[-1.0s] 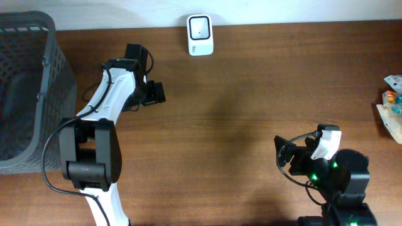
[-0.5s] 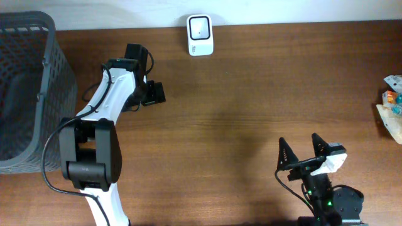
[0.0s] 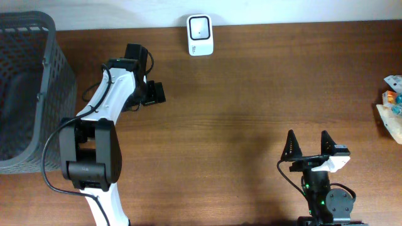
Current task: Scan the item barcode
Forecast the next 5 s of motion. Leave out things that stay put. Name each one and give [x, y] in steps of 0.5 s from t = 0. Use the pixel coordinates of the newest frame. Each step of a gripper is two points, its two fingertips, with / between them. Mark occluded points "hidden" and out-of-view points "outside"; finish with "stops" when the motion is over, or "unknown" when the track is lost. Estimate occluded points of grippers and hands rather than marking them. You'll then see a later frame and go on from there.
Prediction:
robot's left gripper: [132, 108]/[159, 101] [132, 108]/[159, 101] [132, 108]/[159, 101] [132, 108]/[159, 101] [132, 108]/[159, 101] [132, 108]/[159, 101] [131, 114]/[158, 107] [115, 115]/[147, 109] [102, 144]/[136, 139] [94, 147]/[129, 141] [87, 148]/[121, 140]

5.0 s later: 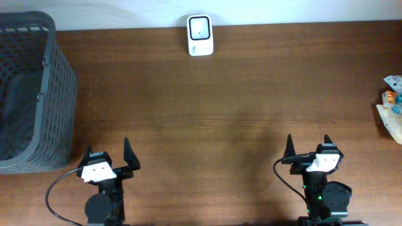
robot's left gripper: [87, 148]/[121, 140] [83, 150]/[118, 141] [95, 146]/[130, 143] stops

